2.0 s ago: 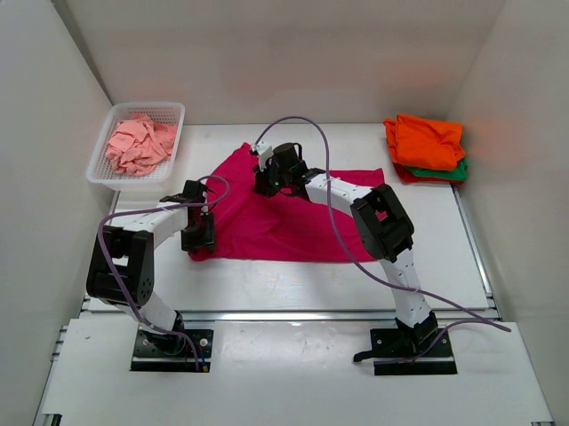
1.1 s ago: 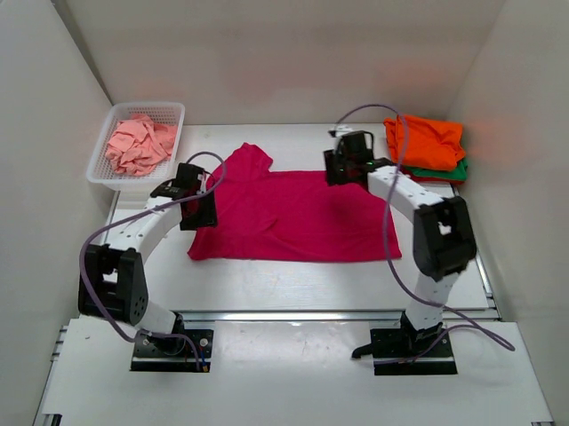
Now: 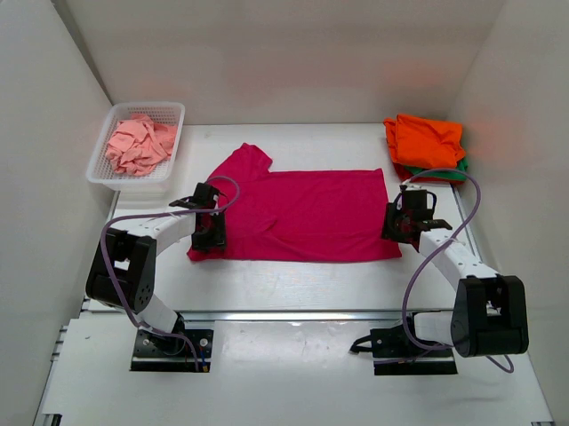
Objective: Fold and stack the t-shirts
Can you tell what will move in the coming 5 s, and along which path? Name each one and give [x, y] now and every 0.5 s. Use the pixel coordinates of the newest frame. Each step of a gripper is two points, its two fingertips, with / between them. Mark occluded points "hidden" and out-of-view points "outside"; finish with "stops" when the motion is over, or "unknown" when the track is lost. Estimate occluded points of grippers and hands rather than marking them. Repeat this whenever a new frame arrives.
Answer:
magenta t-shirt: [292, 213] [292, 213] [292, 213] [290, 214] [285, 218] [284, 222] stops
robot's left gripper: [207, 250]/[224, 248] [206, 250]/[223, 248] [204, 250]/[221, 248] [204, 250]/[220, 248] [199, 257]/[217, 256] [197, 264]/[215, 262] [197, 168]/[215, 165] [214, 162]/[231, 158] [229, 153]/[247, 150] [228, 160]/[246, 156] [223, 157]/[241, 153]
robot's right gripper: [384, 233]/[394, 234] [389, 238]/[389, 238] [389, 227]/[396, 229] [379, 226]/[387, 228] [373, 248]/[381, 250] [381, 258]/[389, 260] [374, 206]/[382, 208] [369, 189]/[376, 190] [365, 185]/[375, 186] [362, 175]/[375, 178] [360, 176]/[373, 179]

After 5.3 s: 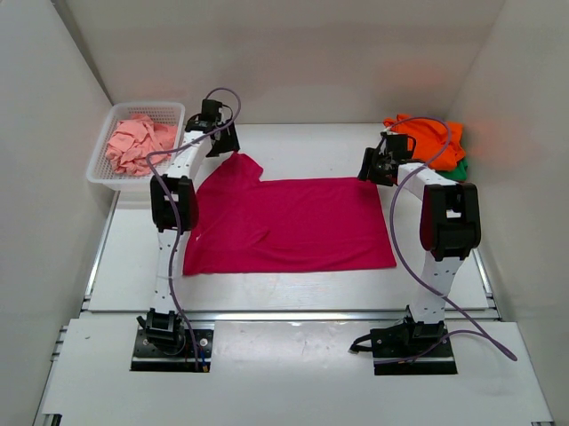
magenta t-shirt: [284, 223] [284, 223] [284, 223] [284, 223] [284, 223] [286, 227] [287, 233] [287, 237] stops
robot's left gripper: [218, 153]/[238, 148] [232, 163]/[238, 161] [238, 166]/[238, 166] [239, 166]/[239, 166] [236, 166]/[236, 166] [226, 165]/[226, 165] [218, 210]/[218, 210] [217, 211]/[217, 211] [216, 228]/[216, 228] [215, 232]/[215, 232] [214, 243]/[214, 243]
robot's right gripper: [360, 177]/[372, 179] [360, 177]/[372, 179] [363, 177]/[375, 179] [367, 172]/[374, 173] [370, 176]/[370, 176] [377, 173]/[377, 173] [377, 197]/[377, 197] [380, 204]/[380, 204] [379, 212]/[379, 212] [381, 217]/[381, 217] [382, 225]/[382, 225]

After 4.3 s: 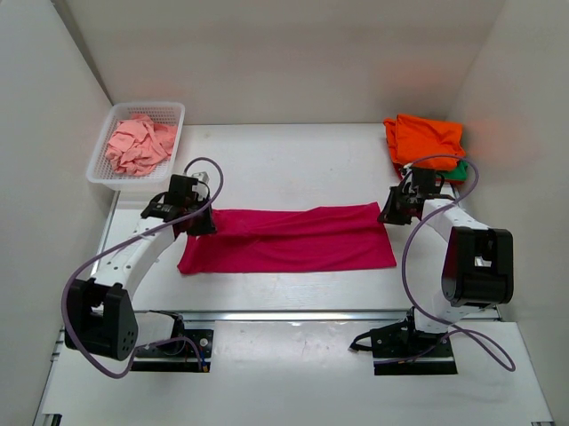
magenta t-shirt: [287, 240] [287, 240] [287, 241] [287, 242] [287, 242] [288, 241] [289, 238] [289, 225] [291, 218] [281, 230] [276, 236]
robot's left gripper: [215, 230]/[215, 230] [214, 238]/[214, 238] [216, 247]/[216, 247] [202, 233]/[222, 229] [209, 226]/[226, 222] [211, 224]/[226, 220] [211, 224]/[225, 219] [219, 200]/[231, 195] [237, 168]/[248, 165] [252, 164]/[265, 161] [212, 188]/[228, 182]
robot's right gripper: [379, 218]/[379, 218] [383, 220]/[383, 220] [381, 232]/[381, 232] [381, 235]/[381, 235] [385, 229]/[388, 230] [365, 209]/[367, 210] [373, 209]/[374, 210] [371, 208]/[382, 209] [355, 228]/[366, 229] [328, 266]/[338, 266] [308, 287]/[316, 284]

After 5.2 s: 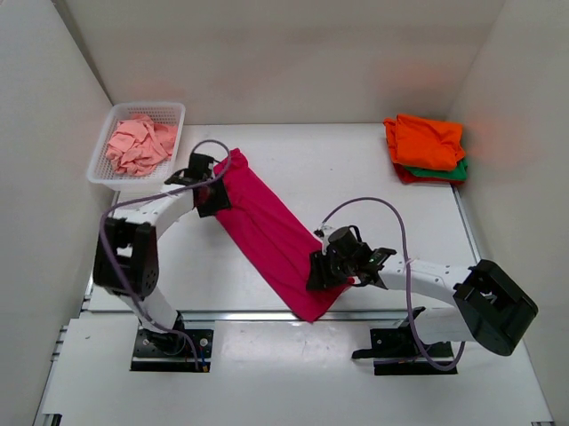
magenta t-shirt: [275, 237] [276, 234] [275, 222] [271, 221] [272, 221] [273, 221] [273, 221] [271, 230] [271, 229] [272, 213] [272, 203]
robot's left gripper: [216, 212]/[231, 207] [237, 192]/[251, 188] [255, 171]/[267, 169] [210, 192]/[226, 187] [219, 281]/[236, 277] [232, 289]/[247, 284] [243, 298]/[249, 297] [241, 311]/[241, 311] [235, 311]/[235, 311] [239, 239]/[239, 239] [240, 205]/[240, 205]
robot's right gripper: [307, 287]/[315, 285] [288, 299]/[295, 295] [266, 291]/[272, 286] [270, 291]/[276, 283] [306, 295]/[316, 290] [306, 293]/[316, 292] [304, 296]/[307, 296] [305, 310]/[305, 310] [310, 305]/[310, 305] [307, 236]/[307, 236] [307, 207]/[307, 207]

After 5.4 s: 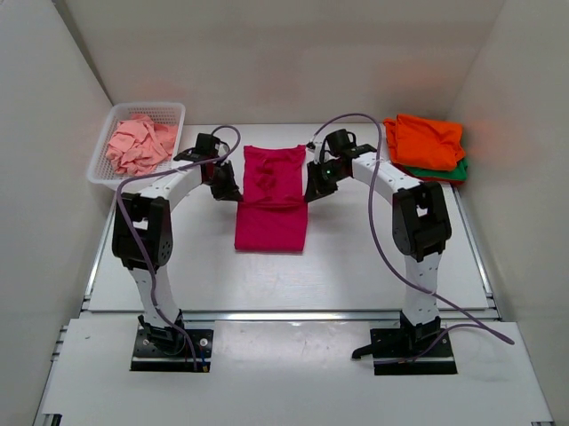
magenta t-shirt: [272, 200] [272, 200] [272, 200] [272, 200] [273, 207] [274, 226] [275, 231] [277, 229] [277, 227] [277, 215] [271, 209]
robot's left gripper: [241, 198]/[241, 198] [224, 209]/[239, 199] [220, 252]/[238, 243] [229, 247]/[242, 239] [242, 249]/[242, 249] [239, 273]/[239, 273] [238, 268]/[238, 268] [239, 227]/[239, 227] [239, 200]/[239, 200] [242, 189]/[242, 189] [231, 190]/[235, 188]
robot's right gripper: [305, 200]/[305, 200] [314, 193]/[322, 193] [303, 247]/[315, 247] [297, 242]/[305, 243] [298, 254]/[298, 254] [311, 274]/[311, 274] [315, 264]/[315, 264] [316, 223]/[316, 223] [312, 196]/[312, 196] [307, 183]/[307, 183] [291, 180]/[312, 178]

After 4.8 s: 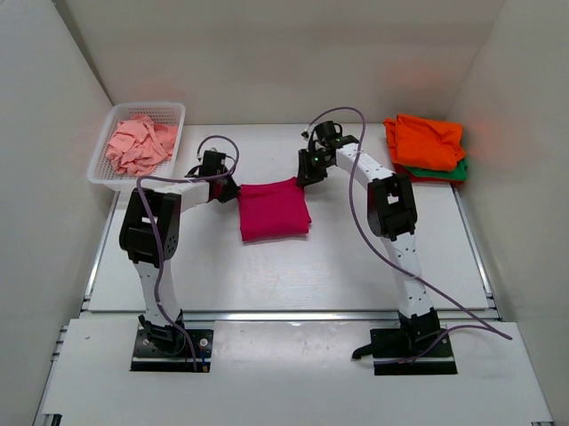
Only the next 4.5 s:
magenta t-shirt: [273, 210] [268, 207] [266, 207] [284, 193] [328, 172] [384, 142] [411, 122] [421, 120] [424, 129] [424, 131]
robot's left gripper: [238, 193]/[238, 192] [229, 190]/[234, 187] [229, 190]/[233, 187] [230, 190]/[238, 185] [230, 196]/[239, 190] [229, 199]/[238, 194] stops
robot's right gripper: [298, 184]/[302, 183] [297, 194]/[319, 192] [274, 208]/[285, 207] [294, 191]/[295, 191] [339, 165]/[340, 165] [397, 128]/[398, 127] [429, 118]/[431, 117] [433, 109]/[435, 109] [442, 121]/[443, 121] [430, 128]/[453, 127]

